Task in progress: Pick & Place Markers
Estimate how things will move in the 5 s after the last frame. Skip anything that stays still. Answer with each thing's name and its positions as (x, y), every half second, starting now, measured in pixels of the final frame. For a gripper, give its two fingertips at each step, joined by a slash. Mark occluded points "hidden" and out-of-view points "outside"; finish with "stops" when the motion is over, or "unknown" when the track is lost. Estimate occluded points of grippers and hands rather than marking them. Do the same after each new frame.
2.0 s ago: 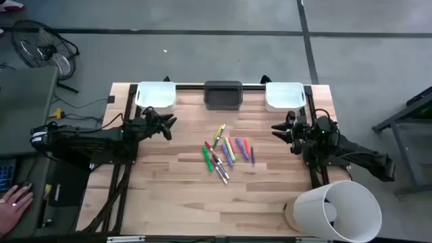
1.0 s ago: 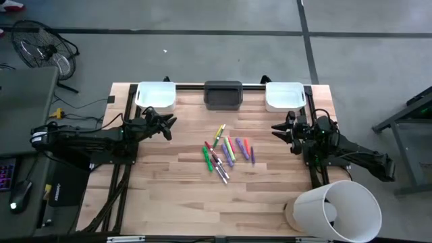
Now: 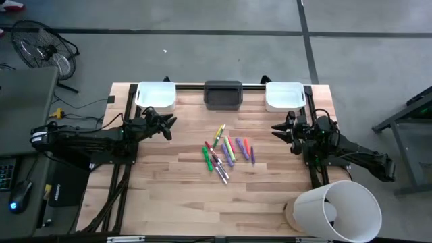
robot's right gripper: (272, 132)/(271, 128) (272, 132)/(271, 128) (272, 132)/(271, 128) (272, 132)/(271, 128) (272, 132)/(271, 128) (272, 132)/(271, 128) (272, 132)/(271, 128) (272, 132)/(271, 128) (272, 129)/(272, 125) (270, 124)/(271, 120) (265, 114)/(268, 112)

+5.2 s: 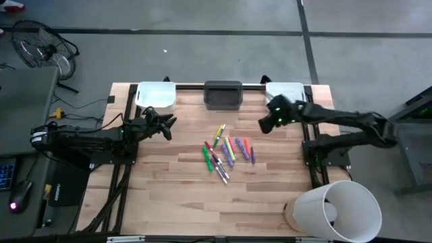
robot's right gripper: (260, 124)/(263, 122) (258, 139)/(261, 137) (256, 146)/(259, 144) (257, 158)/(254, 154) (251, 150)/(253, 146) (255, 149)/(258, 147) (254, 156)/(261, 151) (249, 155)/(256, 151) (249, 153)/(257, 149) (250, 156)/(258, 152) (252, 157)/(260, 153)

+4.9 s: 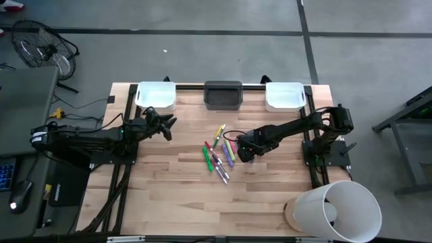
robot's right gripper: (252, 156)/(260, 153) (255, 160)/(263, 157) (256, 161)/(263, 157) (258, 160)/(262, 157) (258, 160)/(260, 157) (259, 158)/(259, 157) (258, 151)/(258, 151) (265, 129)/(266, 129) (273, 104)/(274, 103) (279, 94)/(280, 93) (277, 95)/(279, 95)

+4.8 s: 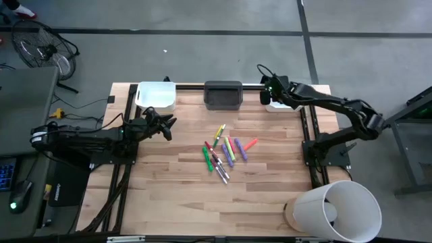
robot's right gripper: (276, 93)/(277, 93) (278, 100)/(280, 100) (278, 102)/(279, 102) (277, 102)/(280, 102) (276, 102)/(280, 102) (274, 100)/(277, 100) (258, 111)/(260, 108) (251, 129)/(251, 125) (253, 139)/(252, 136) (252, 144)/(250, 141) (251, 144)/(249, 140)

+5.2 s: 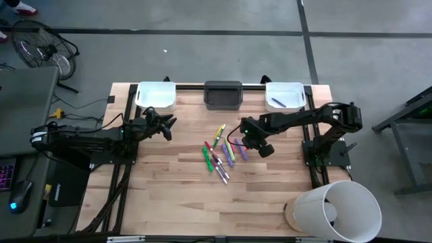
robot's right gripper: (251, 145)/(248, 140) (250, 147)/(247, 141) (251, 149)/(247, 144) (253, 148)/(251, 145) (253, 148)/(253, 145) (253, 146)/(253, 146) (253, 143)/(254, 142) (261, 131)/(262, 130) (271, 107)/(272, 106) (273, 93)/(274, 93) (277, 92)/(279, 92)

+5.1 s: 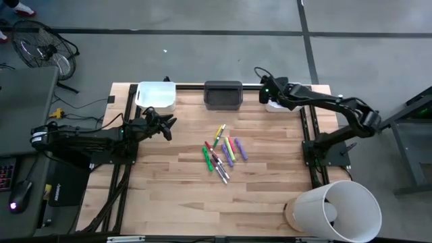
robot's right gripper: (276, 94)/(278, 94) (278, 95)/(279, 95) (276, 98)/(279, 98) (275, 99)/(278, 99) (273, 99)/(277, 98) (266, 101)/(269, 100) (252, 116)/(254, 115) (244, 138)/(247, 136) (239, 147)/(243, 143) (239, 147)/(244, 143) (240, 152)/(245, 148)

